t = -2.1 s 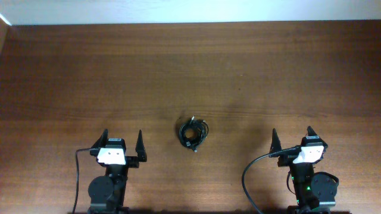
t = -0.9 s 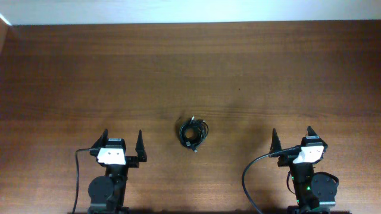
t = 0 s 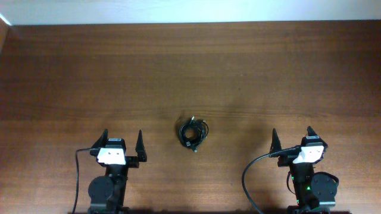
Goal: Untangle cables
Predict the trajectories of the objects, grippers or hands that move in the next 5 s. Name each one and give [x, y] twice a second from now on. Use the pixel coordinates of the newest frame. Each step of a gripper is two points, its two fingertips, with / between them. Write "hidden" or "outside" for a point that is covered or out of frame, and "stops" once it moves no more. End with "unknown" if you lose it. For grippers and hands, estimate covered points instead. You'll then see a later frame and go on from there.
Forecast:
robot's left gripper: [107, 130]/[139, 131] [107, 130]/[139, 131] [107, 129]/[139, 130] [116, 119]/[151, 132] [115, 103]/[151, 118] [134, 91]/[164, 109] [138, 101]/[165, 105] [149, 124]/[173, 120] [156, 124]/[182, 125] [155, 121]/[181, 123] [156, 120]/[181, 121]
robot's right gripper: [275, 129]/[307, 127] [275, 129]/[307, 127] [275, 129]/[307, 127] [275, 129]/[307, 127] [275, 129]/[307, 127] [275, 129]/[307, 127] [275, 129]/[307, 127] [275, 129]/[307, 127] [275, 129]/[307, 126] [251, 160]/[270, 131] [275, 156]/[307, 142]

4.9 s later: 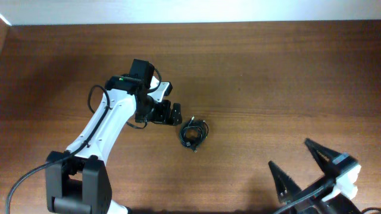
thick black USB cable: [193, 134] [193, 134] [193, 134] [193, 134] [193, 134] [192, 133] [196, 133] [199, 133] [202, 126] [205, 103] [202, 96]
thin black coiled cable: [194, 133] [194, 133] [194, 133] [194, 133] [194, 133] [193, 133] [197, 133] [200, 133] [202, 127] [206, 108] [202, 106]
robot's left gripper: [156, 120]/[181, 121] [156, 120]/[181, 121] [153, 119]/[179, 120] [156, 128]/[182, 131] [171, 129]/[188, 131] [177, 131]/[182, 131] [187, 133]/[193, 134] [188, 129]/[195, 131] [192, 127]/[192, 127] [202, 102]/[202, 102] [194, 97]/[194, 97]
robot's right gripper: [271, 160]/[304, 139] [268, 137]/[286, 134] [260, 127]/[273, 139] [229, 128]/[249, 138] [231, 128]/[252, 139] stops

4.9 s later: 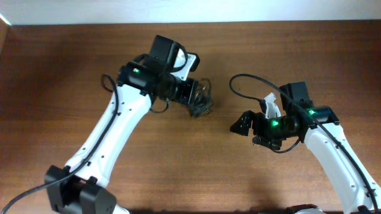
thick black USB cable: [201, 97] [204, 91] [205, 78] [211, 101] [219, 107] [194, 100] [207, 102] [230, 121] [245, 144] stops
thin black coiled cable: [201, 105] [207, 110] [213, 115] stops
robot's left gripper: [194, 94]/[194, 94] [193, 83]/[193, 83] [197, 74]/[197, 74] [204, 94]/[204, 94] [220, 101]/[220, 101] [190, 90]/[190, 90] [197, 93]/[197, 93] [222, 103]/[222, 103] [188, 92]/[188, 92] [173, 99]/[196, 97] [169, 96]/[198, 94]
robot's right gripper: [232, 129]/[252, 140] [231, 128]/[252, 139] [232, 129]/[252, 140] [221, 111]/[234, 118] [226, 107]/[234, 114] [241, 120]/[249, 126] [227, 102]/[237, 110] [241, 115]/[254, 126] [257, 121]/[272, 133] [257, 126]/[284, 139] [251, 146]/[274, 156]

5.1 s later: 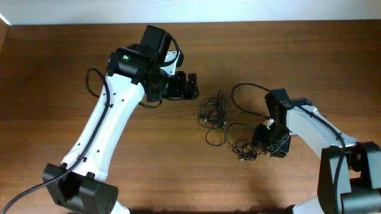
thick black USB cable: [245, 144] [242, 143] [244, 104] [230, 98] [223, 97] [221, 97] [219, 95] [220, 94] [217, 96] stops
robot's left gripper: [168, 96]/[198, 94] [164, 95]/[193, 91] [170, 96]/[198, 93] [197, 94]/[217, 97] [207, 88]/[219, 90] [208, 87]/[208, 87] [219, 83]/[219, 83] [229, 87]/[229, 87] [203, 78]/[203, 78] [188, 78]/[188, 78] [206, 73]/[206, 73]
robot's right gripper: [254, 149]/[269, 155] [255, 147]/[255, 147] [258, 103]/[259, 103] [247, 91]/[247, 91] [239, 90]/[240, 90] [244, 95]/[252, 99] [226, 100]/[241, 106] [234, 96]/[252, 103] [245, 106]/[266, 113] [233, 104]/[256, 108] [229, 98]/[250, 103]

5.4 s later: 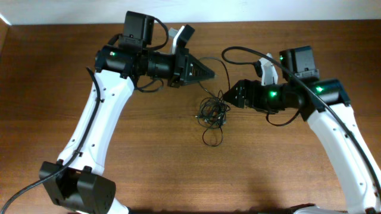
thick black USB cable: [215, 92] [225, 102] [204, 98] [226, 92] [228, 90] [231, 88] [230, 89] [227, 89] [217, 87] [201, 89] [201, 91]
robot's left gripper: [213, 74]/[213, 74] [211, 80]/[211, 80] [186, 81]/[186, 81] [222, 69]/[222, 69] [229, 67]/[229, 67] [213, 61]/[213, 61] [194, 76]/[194, 76] [200, 71]/[200, 71] [182, 70]/[182, 70] [190, 61]/[190, 61] [196, 59]/[196, 59]
robot's right gripper: [225, 97]/[245, 102] [240, 110]/[266, 119] [266, 95]/[296, 110] [242, 89]/[267, 97] [226, 97]/[252, 105] [249, 100]/[280, 113] [257, 105]/[289, 117] [263, 103]/[296, 116] [244, 94]/[268, 103] [253, 97]/[280, 107] [230, 97]/[254, 104]

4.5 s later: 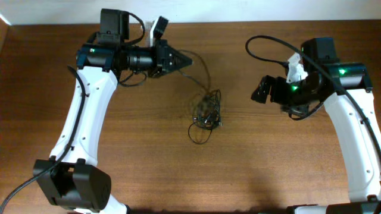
thick black USB cable: [201, 89] [201, 91] [202, 91] [202, 91] [203, 90] [204, 87] [198, 89] [192, 90] [204, 97] [208, 99] [209, 99]
robot's left gripper: [190, 61]/[190, 61] [196, 59]/[196, 59] [196, 58]/[196, 58] [196, 57]/[196, 57] [196, 57]/[196, 57] [197, 58]/[197, 58] [195, 56]/[195, 56] [170, 56]/[170, 56] [195, 60]/[195, 60] [206, 62]/[206, 62] [205, 61]/[205, 61]
robot's right gripper: [253, 97]/[280, 107] [230, 97]/[254, 104] [224, 100]/[251, 105] [214, 101]/[239, 106] [216, 105]/[242, 109] [253, 107]/[284, 115] [301, 112]/[328, 132] [304, 109]/[329, 131] [262, 95]/[276, 108] [237, 104]/[245, 100] [221, 103]/[227, 87]

